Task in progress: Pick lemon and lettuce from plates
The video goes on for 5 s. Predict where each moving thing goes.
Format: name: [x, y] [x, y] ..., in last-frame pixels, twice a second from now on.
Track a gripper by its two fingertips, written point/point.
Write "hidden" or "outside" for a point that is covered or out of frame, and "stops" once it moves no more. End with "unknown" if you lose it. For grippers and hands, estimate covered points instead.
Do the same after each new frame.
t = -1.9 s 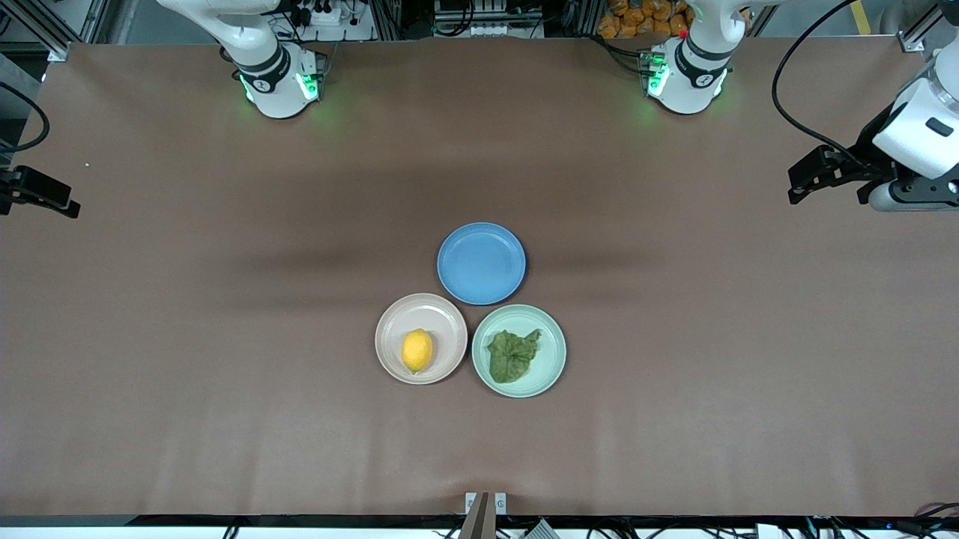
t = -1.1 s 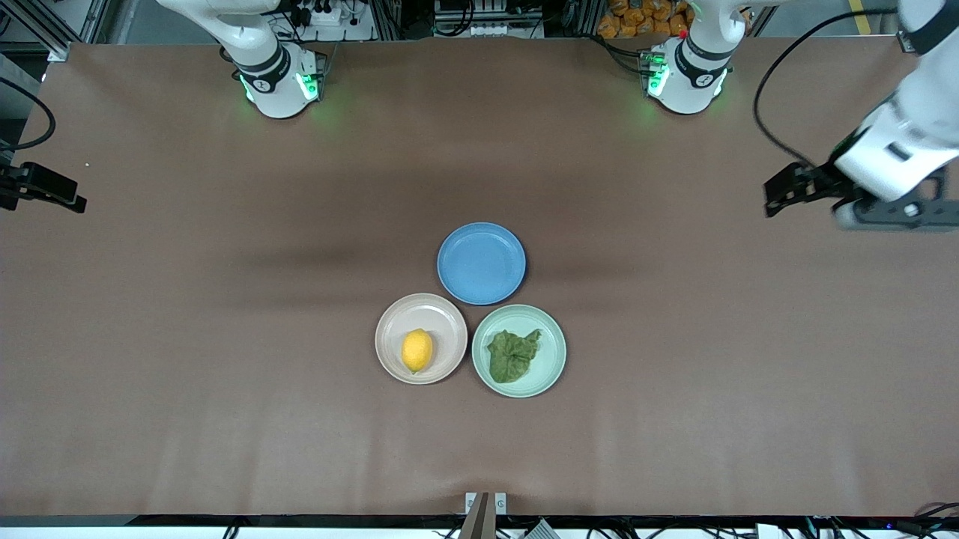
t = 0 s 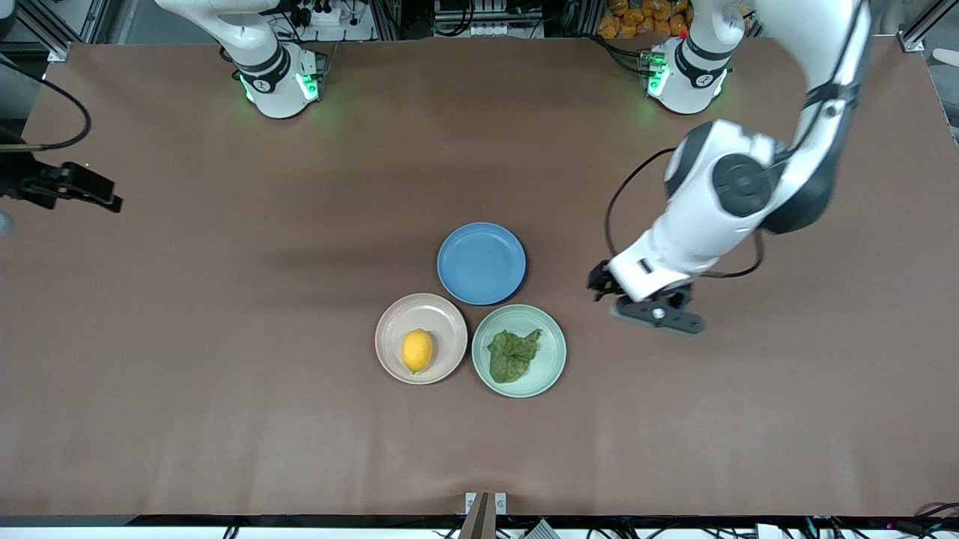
green lettuce leaf: [512, 355] [512, 355] [512, 355] [512, 355] [512, 356] [511, 356] [508, 358] [508, 361] [531, 369] [602, 374] [688, 355]
robot's left gripper: [598, 297]/[647, 310] [545, 321]/[590, 331] [503, 332]/[544, 339] [497, 342]/[535, 349] [492, 345]/[526, 353] [493, 345]/[525, 354] [501, 348]/[517, 353] [509, 351]/[510, 352] [532, 352]/[533, 352] [607, 359]/[608, 359] [695, 343]/[697, 343]
robot's right gripper: [59, 204]/[119, 206] [128, 218]/[181, 225] [215, 251]/[264, 265] [289, 283]/[332, 301] [343, 309]/[383, 327] [378, 316]/[413, 337] [399, 321]/[432, 342] [405, 332]/[436, 352] [407, 336]/[438, 356] [408, 339]/[438, 358] [413, 343]/[434, 357]

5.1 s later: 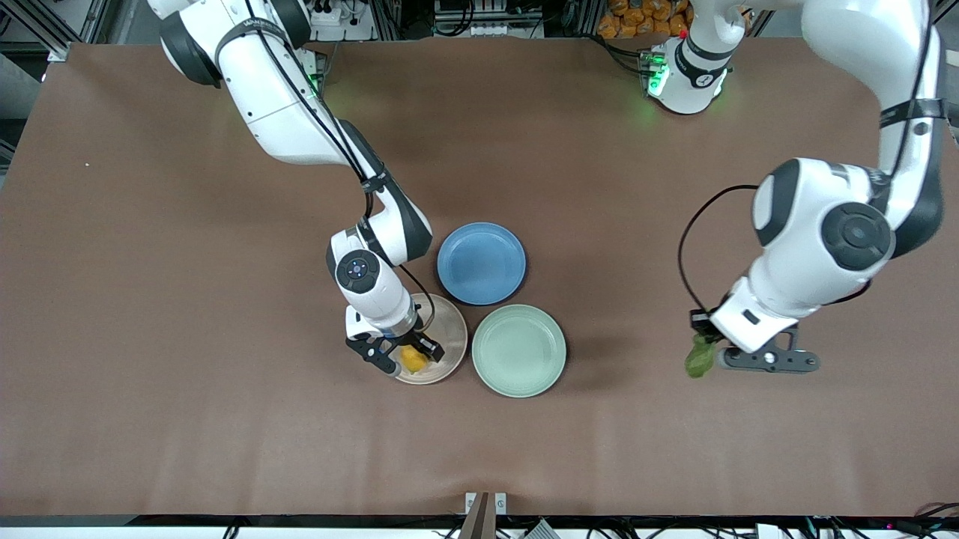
yellow lemon: [414, 353] [407, 356] [374, 359] [313, 364] [249, 360] [215, 357] [190, 353] [189, 339] [195, 328] [198, 321] [203, 319]
green lettuce leaf: [701, 352] [724, 319] [701, 317] [692, 319] [667, 313] stops
robot's left gripper: [707, 338]/[708, 338] [733, 311]/[734, 311] [706, 312]/[707, 312] [696, 314]/[701, 313] [692, 330]/[728, 329] [740, 346]/[790, 343] [773, 325]/[828, 321] [789, 295]/[847, 290] [780, 271]/[836, 263] [772, 249]/[830, 241] [777, 224]/[836, 217]
robot's right gripper: [413, 343]/[434, 357] [407, 341]/[430, 356] [372, 344]/[397, 357] [309, 352]/[339, 359] [236, 351]/[268, 355] [185, 346]/[218, 349] [187, 349]/[218, 350] [184, 331]/[214, 332] [192, 322]/[221, 323] stops

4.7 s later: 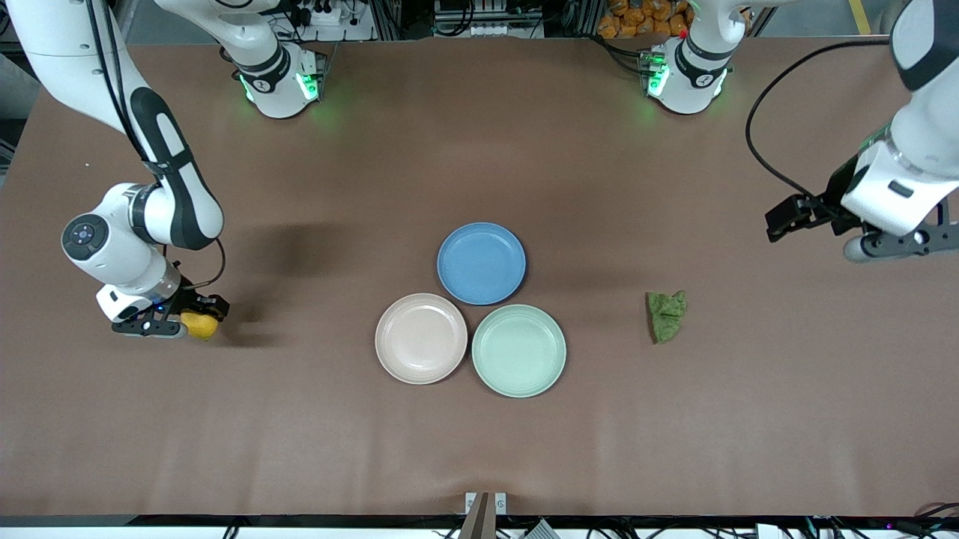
yellow lemon: [199, 319] [205, 318] [211, 318] [214, 317] stops
robot's left gripper: [771, 238]/[831, 230] [776, 214]/[834, 207] [774, 203]/[833, 196] [773, 201]/[833, 200] [774, 201]/[834, 200] [778, 199]/[839, 197] stops
robot's right gripper: [193, 317]/[221, 318] [200, 316]/[227, 317] [196, 317]/[234, 318] [183, 319]/[223, 320] [165, 318]/[207, 319] [149, 298]/[192, 300] [126, 272]/[172, 275] [98, 249]/[147, 253] [64, 214]/[118, 220] [50, 191]/[106, 197] [39, 177]/[97, 185]

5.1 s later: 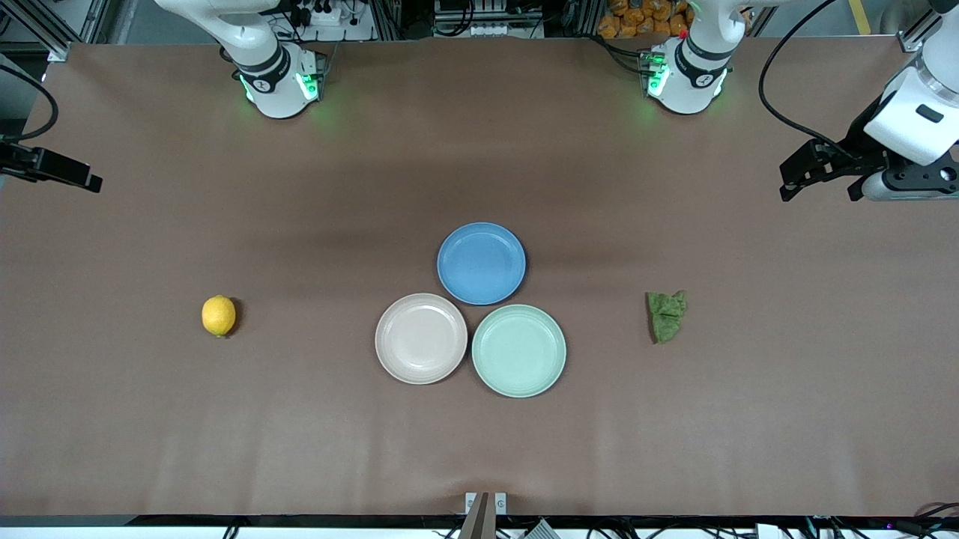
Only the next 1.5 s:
robot's right gripper: [42, 177]/[99, 185] [44, 185]/[102, 195] [40, 197]/[97, 208] [24, 200]/[80, 212]

